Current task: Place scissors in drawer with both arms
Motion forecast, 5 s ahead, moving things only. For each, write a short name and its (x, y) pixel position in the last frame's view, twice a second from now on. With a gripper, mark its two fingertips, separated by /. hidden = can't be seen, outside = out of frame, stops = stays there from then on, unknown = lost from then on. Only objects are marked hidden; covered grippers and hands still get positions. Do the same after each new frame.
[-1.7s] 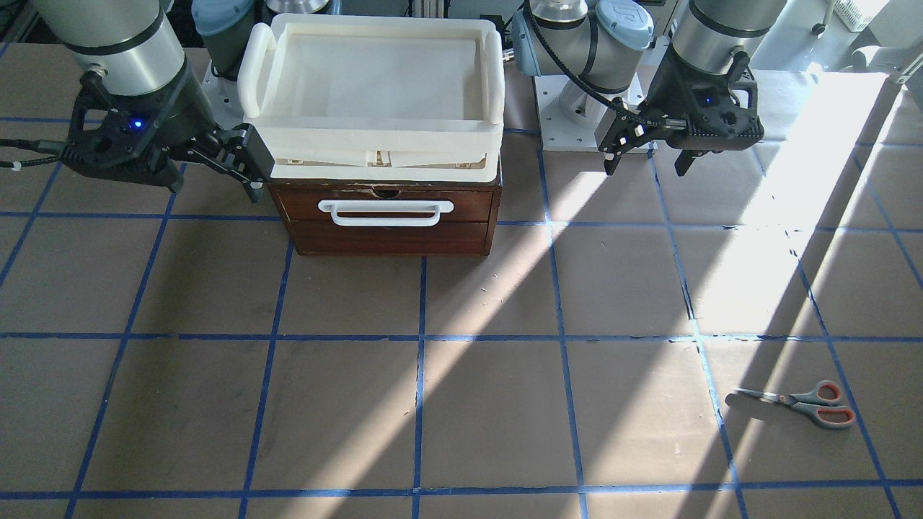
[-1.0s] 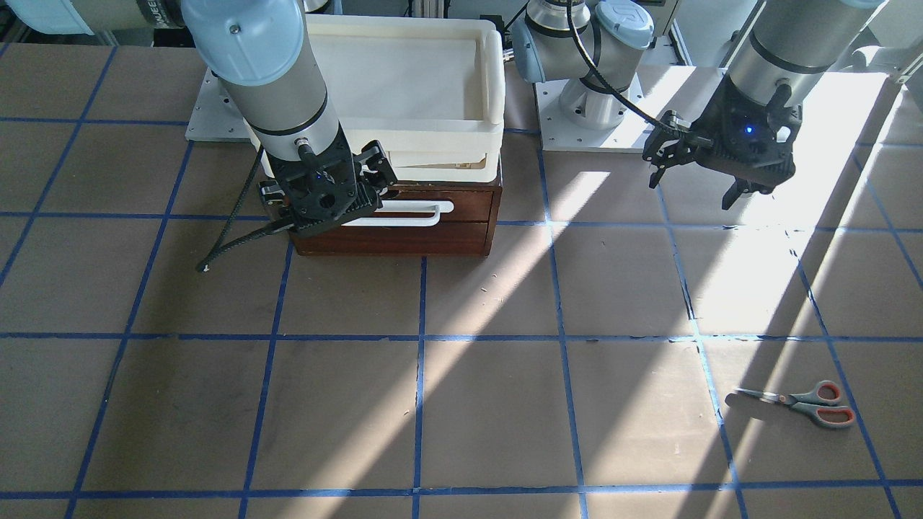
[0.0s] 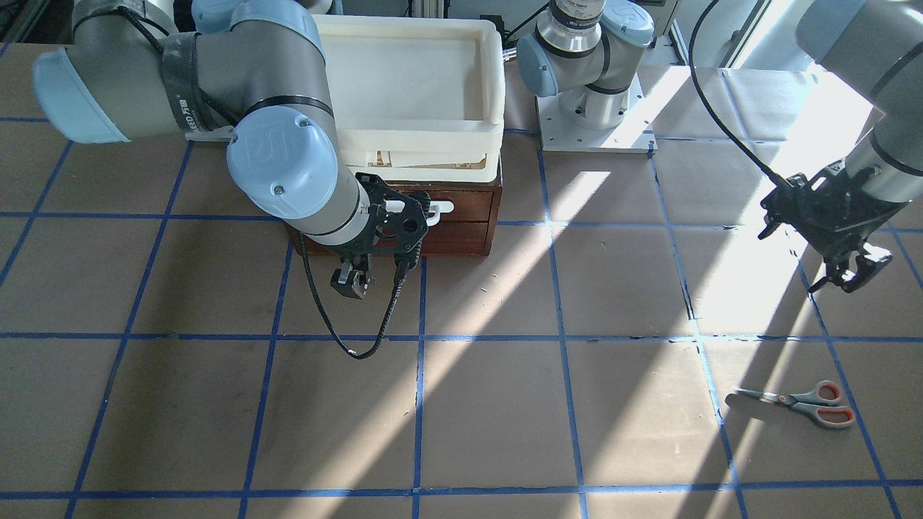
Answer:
scissors with orange and gray handles: (802, 404) (802, 404) (802, 404) (802, 404) (802, 404) (802, 404) (802, 404) (804, 402) (806, 400) (807, 394) (801, 383)
wooden drawer with white handle: (387, 173) (387, 173) (387, 173) (387, 173) (387, 173) (387, 173) (387, 187) (387, 206) (387, 226) (387, 244) (386, 257)
robot's left gripper: (809, 289)/(763, 241) (819, 335)/(788, 283) (822, 371)/(800, 319) (815, 402)/(798, 350) (809, 415)/(793, 364) (803, 421)/(788, 371) (797, 421)/(784, 373) (796, 417)/(786, 380) (797, 410)/(793, 393) (801, 409)/(797, 392) (793, 397)/(790, 379)
robot's right gripper: (382, 217)/(368, 276) (377, 202)/(377, 259) (381, 205)/(385, 259) (383, 208)/(385, 257) (383, 208)/(385, 253) (385, 220)/(386, 258) (385, 241)/(387, 278) (389, 270)/(391, 308) (386, 297)/(388, 335) (387, 321)/(389, 360) (386, 336)/(388, 375)

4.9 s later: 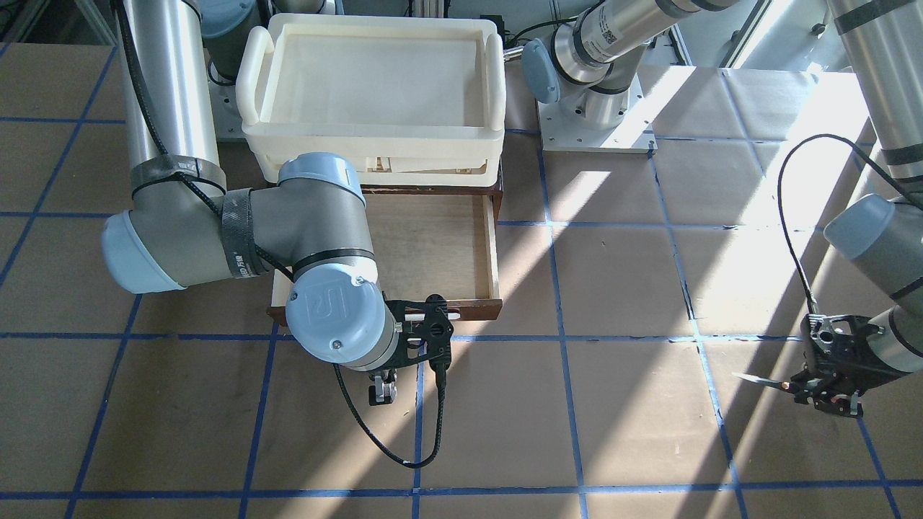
scissors with orange and gray handles: (808, 389) (784, 368) (717, 346) (644, 322) (571, 299) (489, 267) (441, 247) (434, 244) (428, 244) (429, 253) (430, 262)
robot's left gripper: (798, 402)/(794, 384) (777, 382)/(773, 363) (729, 365)/(726, 345) (662, 341)/(660, 321) (562, 315)/(561, 295) (469, 275)/(469, 256) (424, 254)/(426, 236) (418, 252)/(420, 235) (419, 254)/(421, 237) (412, 265)/(415, 226) (430, 252)/(415, 208)
robot's right gripper: (386, 333)/(388, 372) (386, 335)/(387, 378) (382, 312)/(376, 376) (369, 248)/(334, 306) (328, 177)/(265, 214) (291, 159)/(216, 175) (259, 170)/(181, 170) (266, 171)/(190, 169) (268, 177)/(191, 174) stops

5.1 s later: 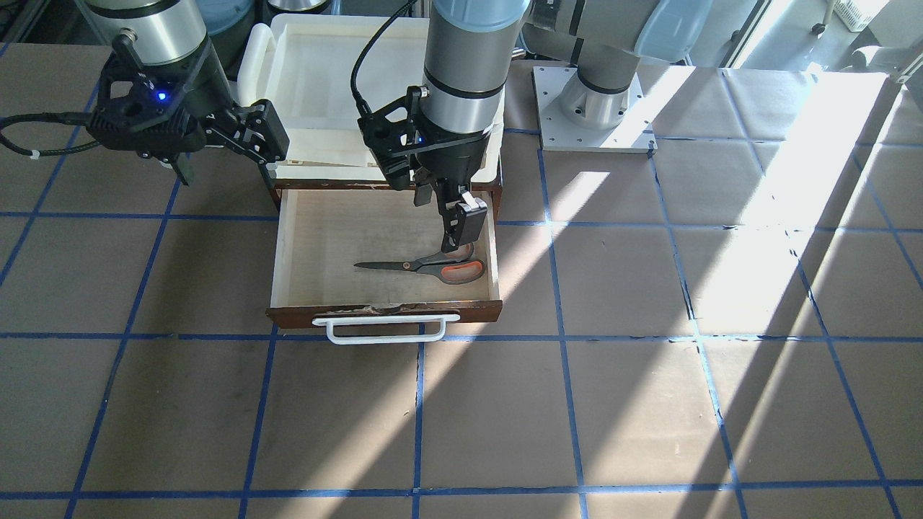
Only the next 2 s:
robot's left gripper: (450, 249)/(424, 206) (574, 228)/(506, 201) (663, 195)/(591, 189) (704, 193)/(635, 195) (697, 192)/(630, 193)

